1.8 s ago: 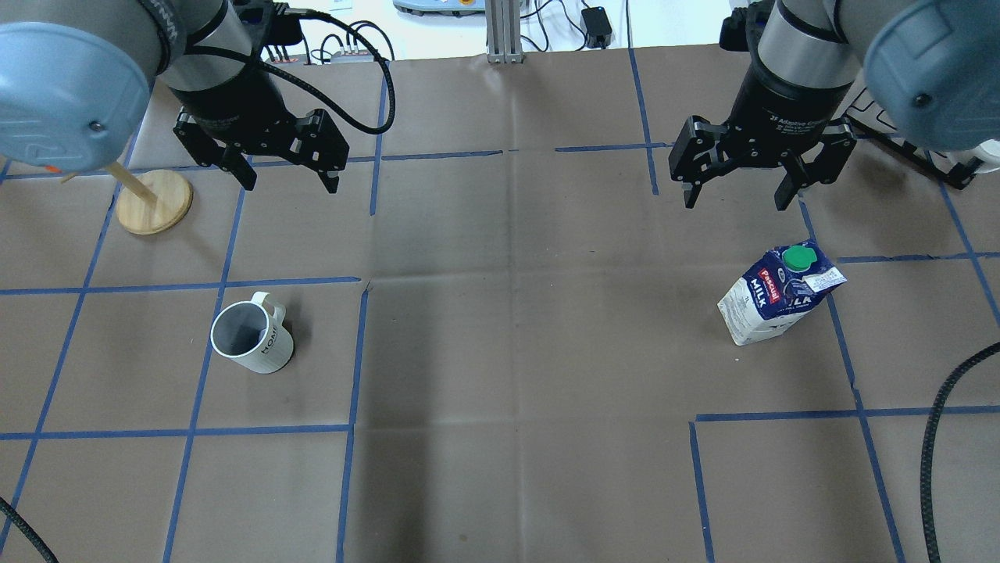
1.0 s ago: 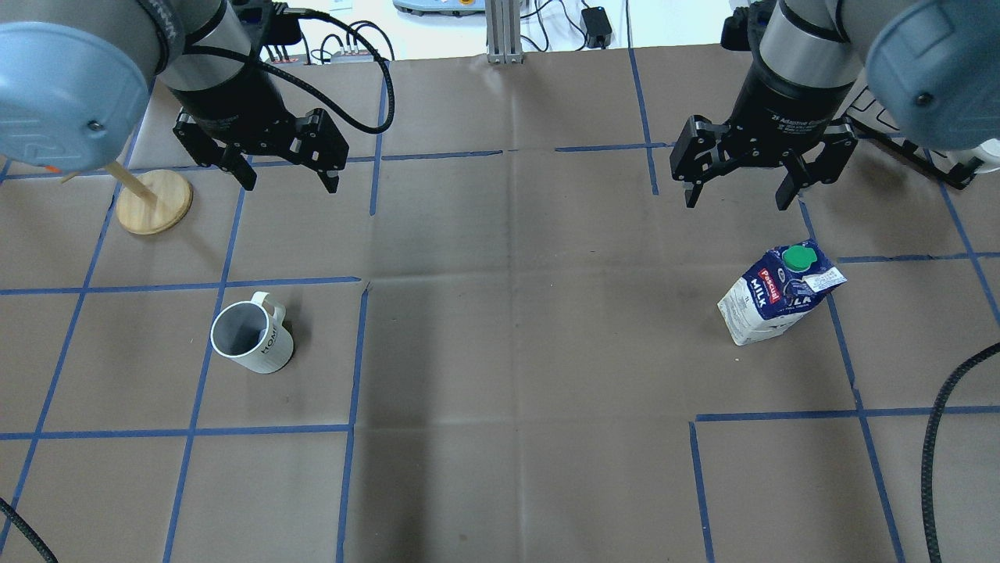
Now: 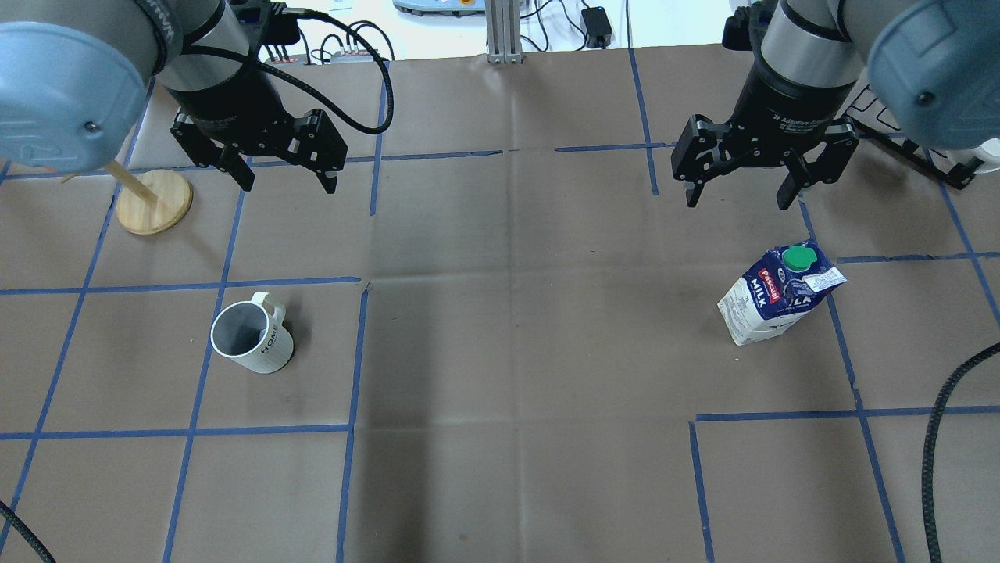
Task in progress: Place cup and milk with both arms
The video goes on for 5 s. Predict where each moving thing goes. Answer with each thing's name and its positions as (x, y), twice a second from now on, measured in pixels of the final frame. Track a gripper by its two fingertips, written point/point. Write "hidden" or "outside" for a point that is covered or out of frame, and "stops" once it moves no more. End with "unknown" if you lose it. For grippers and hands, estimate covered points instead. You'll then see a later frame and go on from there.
white mug: (253, 335) (253, 335) (253, 335) (253, 335) (253, 335) (253, 335) (265, 317) (323, 217) (373, 203) (423, 192) (473, 181)
robot's left gripper: (246, 185)/(323, 186) (204, 205)/(279, 204) (184, 271)/(245, 275) (182, 310)/(240, 312) (197, 320)/(251, 322) (219, 328)/(244, 329) (230, 310)/(232, 310) (290, 215)/(292, 215) (408, 157)/(410, 157) (453, 163)/(455, 163) (454, 172)/(457, 172)
robot's right gripper: (694, 200)/(777, 203) (694, 200)/(777, 203) (694, 200)/(777, 203) (693, 200)/(776, 203) (694, 200)/(777, 203) (694, 201)/(776, 203) (694, 201)/(777, 204) (693, 205)/(776, 207) (694, 212)/(775, 215) (708, 208)/(789, 210) (719, 205)/(800, 207)

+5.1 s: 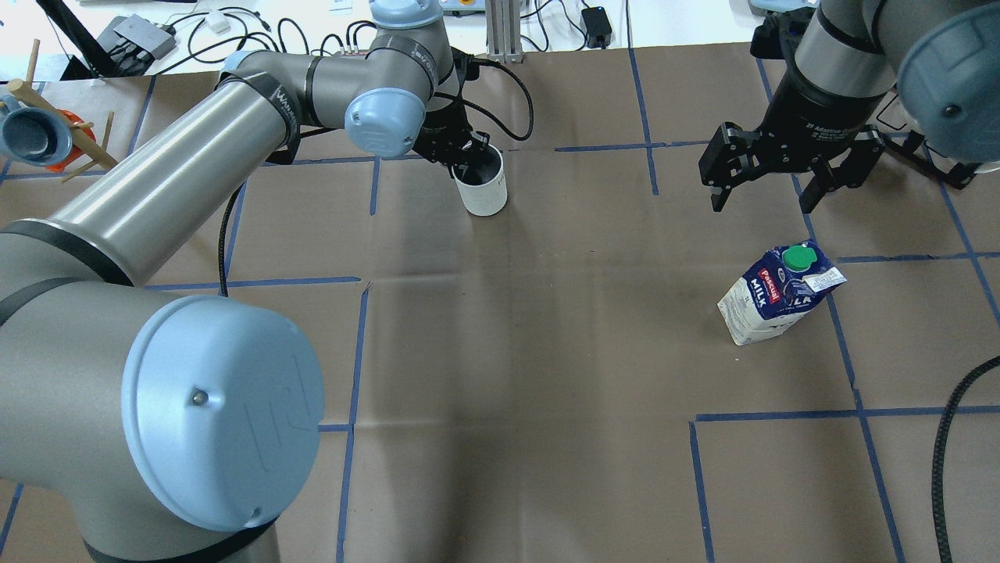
robot's left gripper: (455, 172)/(457, 172) (443, 170)/(467, 172) (409, 149)/(466, 153) (316, 137)/(392, 139) (257, 190)/(343, 193) (246, 259)/(329, 261) (245, 250)/(326, 249) stops
robot's right gripper: (719, 205)/(800, 207) (721, 201)/(802, 202) (765, 194)/(844, 193) (799, 188)/(877, 185) (786, 200)/(860, 197) (773, 221)/(844, 216) (762, 252)/(829, 243) (755, 281)/(818, 269) (762, 288)/(824, 275) (777, 276)/(814, 269) (794, 240)/(824, 235)

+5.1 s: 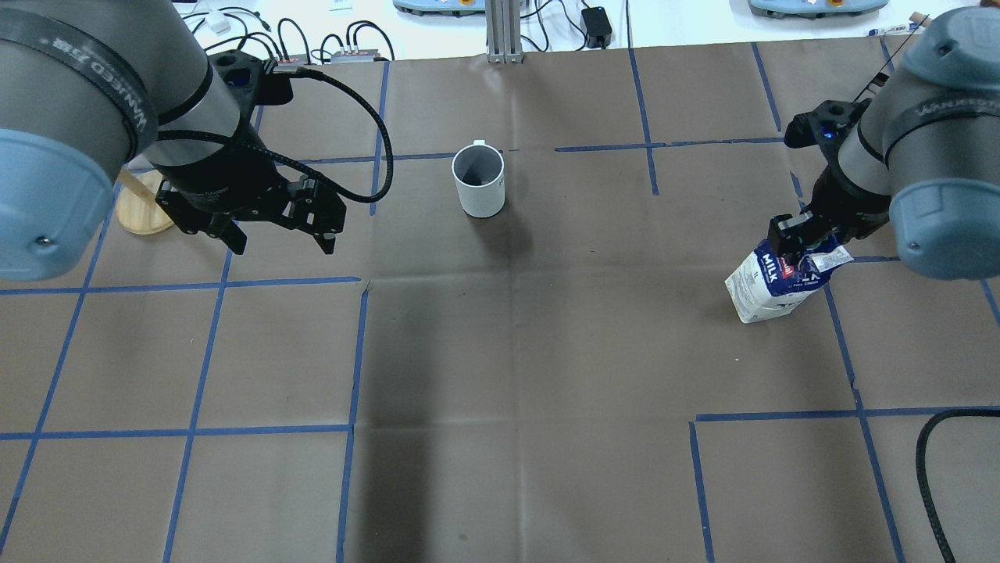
blue and white milk carton: (783, 274) (741, 219) (699, 164) (641, 133) (565, 130) (538, 146) (530, 155) stops
robot's right gripper: (796, 234)/(826, 229) (804, 191)/(837, 188) (729, 138)/(763, 136) (621, 90)/(651, 88) (549, 98)/(577, 97) (526, 126)/(552, 124) (516, 132)/(549, 130) (515, 111)/(574, 110) (566, 99)/(631, 90) (632, 107)/(705, 99) (685, 143)/(768, 139)

